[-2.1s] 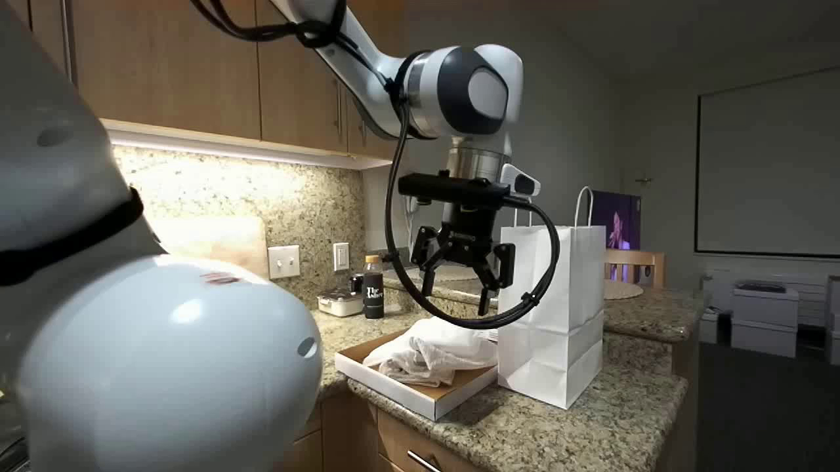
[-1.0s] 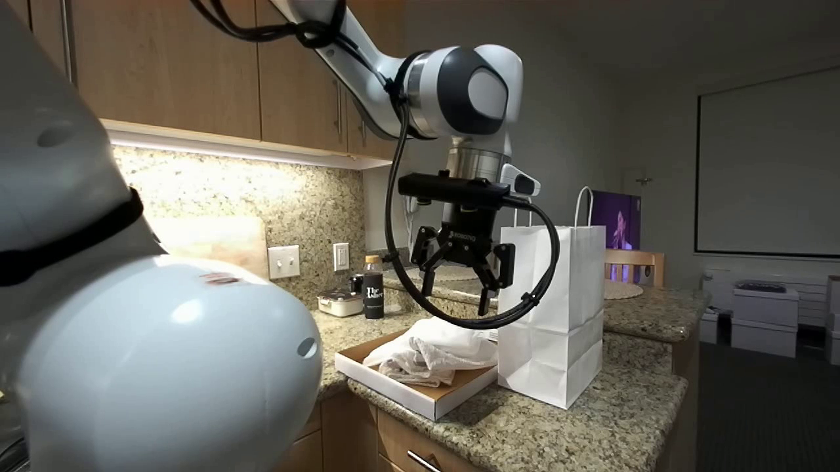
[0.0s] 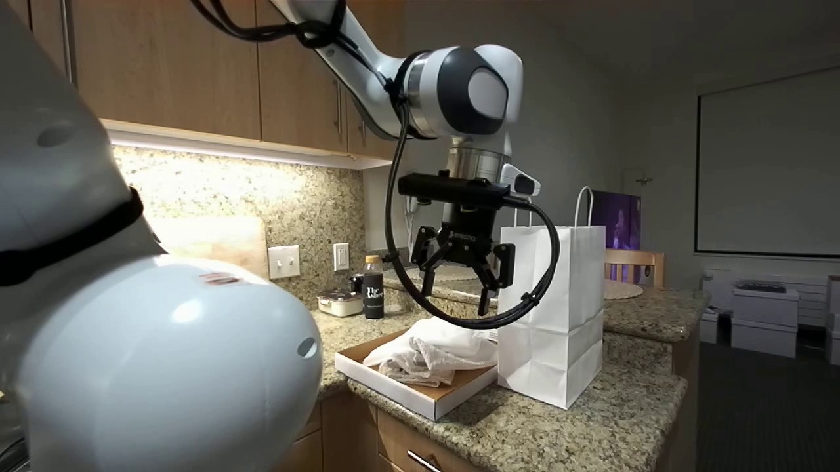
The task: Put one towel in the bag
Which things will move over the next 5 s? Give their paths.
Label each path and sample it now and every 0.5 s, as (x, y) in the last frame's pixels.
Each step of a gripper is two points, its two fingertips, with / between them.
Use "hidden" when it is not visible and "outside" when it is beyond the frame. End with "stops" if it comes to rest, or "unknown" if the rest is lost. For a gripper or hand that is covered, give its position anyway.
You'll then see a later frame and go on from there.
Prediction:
gripper: (481, 314)/(429, 298) (481, 314)/(429, 298) (481, 314)/(429, 298) (481, 314)/(429, 298) (481, 314)/(429, 298) (481, 314)/(429, 298) (447, 311)/(402, 294) (384, 294)/(355, 279) (370, 295)/(343, 281) (373, 270)/(349, 261) (398, 270)/(386, 258)

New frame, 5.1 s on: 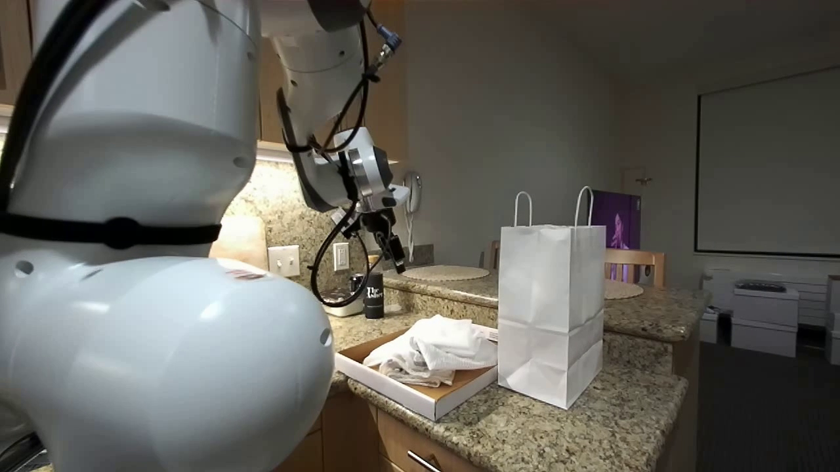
gripper: (401, 271)/(389, 259) (399, 307)/(394, 295) (407, 324)/(406, 316) (404, 329)/(401, 323) (407, 331)/(403, 326) (413, 335)/(409, 328) (417, 345)/(415, 341) (418, 347)/(418, 346) (414, 341)/(413, 340) (417, 305)/(417, 303) (415, 295)/(415, 294)

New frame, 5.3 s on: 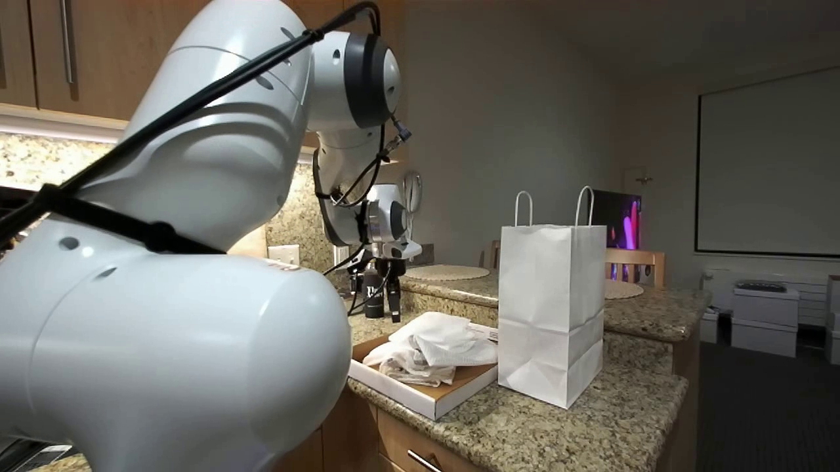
white paper towel: (436, 333) (436, 333) (436, 333) (437, 333) (438, 333) (441, 333) (447, 334) (451, 335) stops
gripper: (397, 321)/(397, 315) (400, 326)/(400, 319) (399, 334)/(397, 329) (403, 338)/(401, 335) (407, 340)/(405, 340) (404, 335)/(401, 334) (414, 345)/(411, 345) (428, 332)/(427, 336) (435, 335)/(434, 338) (438, 334)/(436, 338) (446, 335)/(442, 342)

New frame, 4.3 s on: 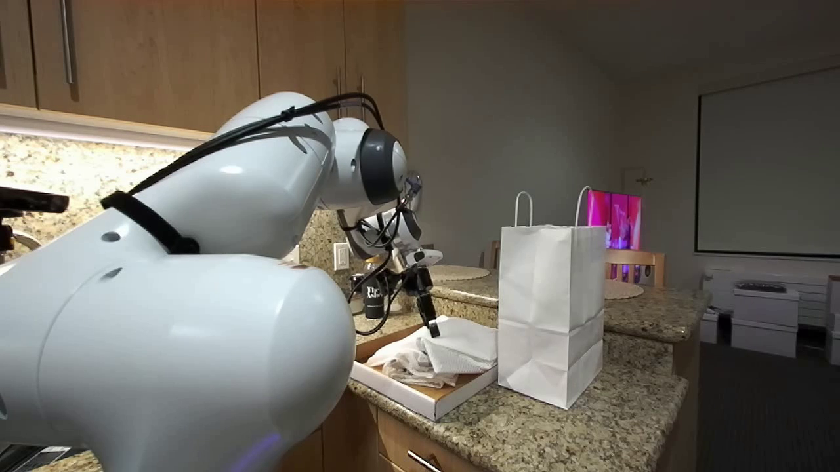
white paper towel: (453, 337) (453, 338) (454, 340) (452, 339) (447, 334) (441, 325) (437, 305) (436, 283) (427, 254) (416, 203) (420, 163)
gripper: (437, 336)/(436, 338) (443, 332)/(440, 339) (449, 346)/(444, 353) (450, 351)/(447, 353) (437, 347)/(437, 347) (419, 326)/(419, 326) (416, 306)/(416, 305) (420, 278)/(420, 277) (406, 249)/(406, 248) (392, 197)/(392, 197) (396, 156)/(396, 155)

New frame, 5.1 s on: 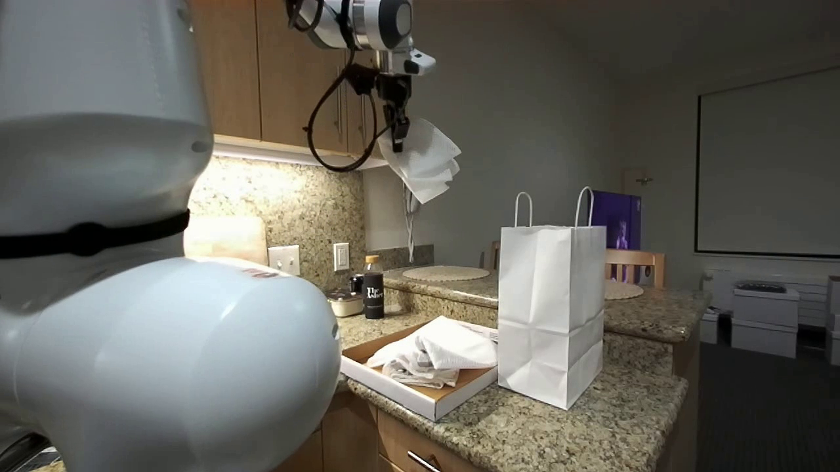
white paper towel: (421, 159) (464, 116) (503, 143) (542, 175) (561, 201) (563, 219) hidden hidden hidden hidden hidden
gripper: (398, 151)/(397, 151) (439, 106)/(437, 106) (513, 117)/(511, 116) (540, 157)/(538, 156) (532, 189)/(530, 188) (546, 203)/(544, 202) (553, 194)/(539, 189) (559, 167)/(529, 159) (530, 134)/(497, 131) (469, 131)/(439, 126) (446, 161)/(421, 160)

